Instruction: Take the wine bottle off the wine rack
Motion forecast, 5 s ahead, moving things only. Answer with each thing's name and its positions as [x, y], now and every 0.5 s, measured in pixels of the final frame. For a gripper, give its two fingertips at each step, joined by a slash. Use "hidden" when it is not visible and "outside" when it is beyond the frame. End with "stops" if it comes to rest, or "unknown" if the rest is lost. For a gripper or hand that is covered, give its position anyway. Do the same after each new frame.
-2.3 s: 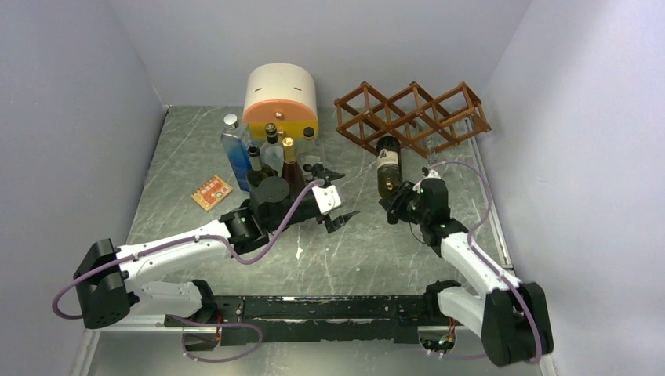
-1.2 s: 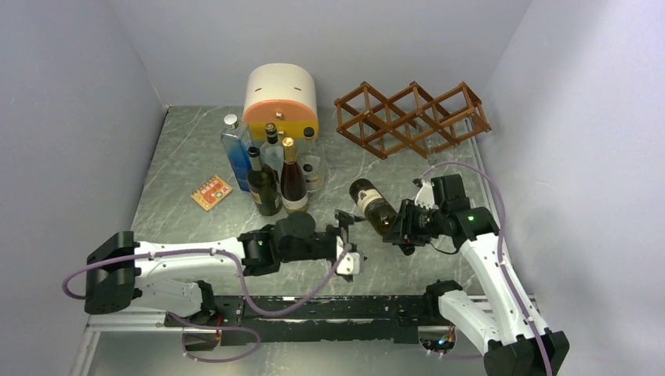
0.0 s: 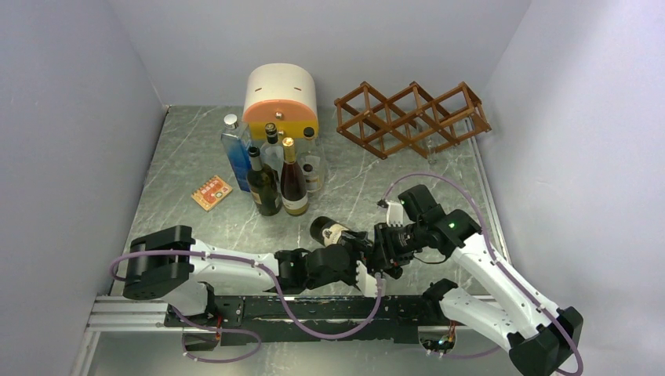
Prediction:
dark green wine bottle: [346, 241] [339, 234] [331, 227] [299, 221] [277, 221] stops
robot's left gripper: [367, 235]/[365, 259] [365, 234]/[364, 259] [346, 212]/[362, 236] [302, 194]/[327, 205] [265, 196]/[290, 204] [264, 199]/[289, 206] [262, 199]/[287, 205] [257, 199]/[287, 205] [247, 184]/[278, 196] [242, 120]/[280, 145] [272, 116]/[309, 142]
robot's right gripper: [368, 270]/[376, 269] [375, 240]/[401, 233] [411, 198]/[445, 200] [407, 193]/[442, 196] [405, 191]/[440, 193] [405, 191]/[441, 193] [405, 193]/[440, 195] [405, 194]/[440, 196] [406, 193]/[441, 195] [400, 183]/[436, 184] [407, 174]/[437, 184]

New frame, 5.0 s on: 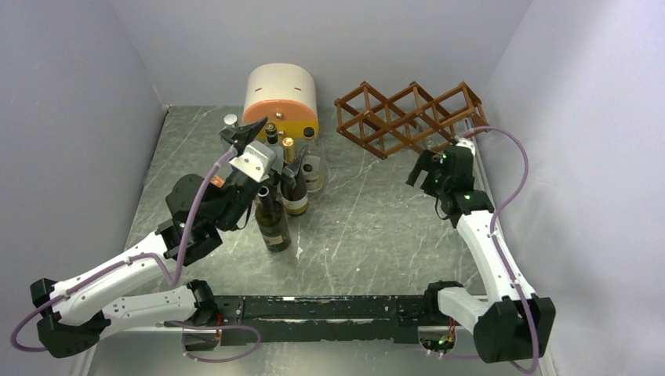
clear glass bottle: [426, 138] [426, 138] [426, 138] [426, 138] [426, 138] [427, 140] [429, 149] [433, 163] [438, 177] [437, 180] [419, 179]
robot's left gripper: [268, 117]/[306, 142] [221, 117]/[264, 130] [215, 120]/[258, 130] [216, 120]/[258, 130] [218, 120]/[259, 130] [221, 120]/[261, 131] [221, 120]/[260, 130] [222, 120]/[261, 131] [225, 121]/[264, 132] [229, 122]/[267, 133] [233, 122]/[270, 134]
robot's right gripper: [410, 175]/[439, 186] [426, 166]/[444, 183] [423, 158]/[435, 173] [427, 152]/[434, 165] [426, 147]/[431, 155] [427, 149]/[430, 154] [428, 160]/[431, 164] [434, 179]/[436, 184] [439, 190]/[443, 196] [444, 200]/[450, 207] [419, 186]/[427, 190]

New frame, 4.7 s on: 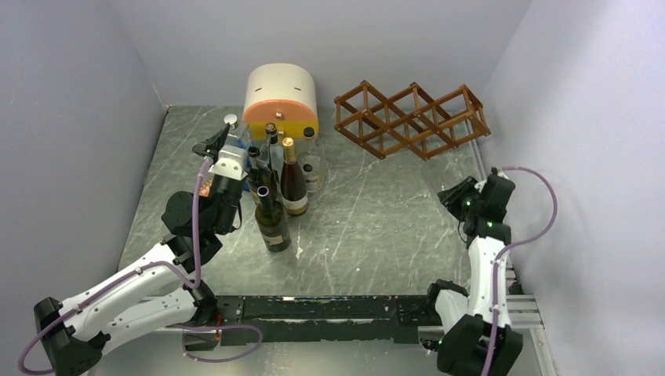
clear glass bottle: [436, 180] [406, 179] [374, 189] [354, 197] [346, 202] stops
robot's left gripper: [230, 122]/[268, 133] [233, 122]/[270, 134] [235, 123]/[272, 134] [233, 122]/[270, 134] [233, 122]/[270, 134] [233, 122]/[270, 134] [234, 123]/[272, 134] [231, 121]/[271, 133] [143, 91]/[189, 87] [122, 98]/[171, 96] [126, 103]/[174, 100]
robot's right gripper: [440, 194]/[447, 201] [404, 186]/[414, 188] [377, 188]/[387, 185] [354, 200]/[363, 196] [346, 198]/[359, 191] [342, 202]/[361, 191] [342, 198]/[364, 186] [362, 174]/[394, 163] [445, 132]/[486, 139] [485, 134]/[530, 145] [480, 133]/[525, 143]

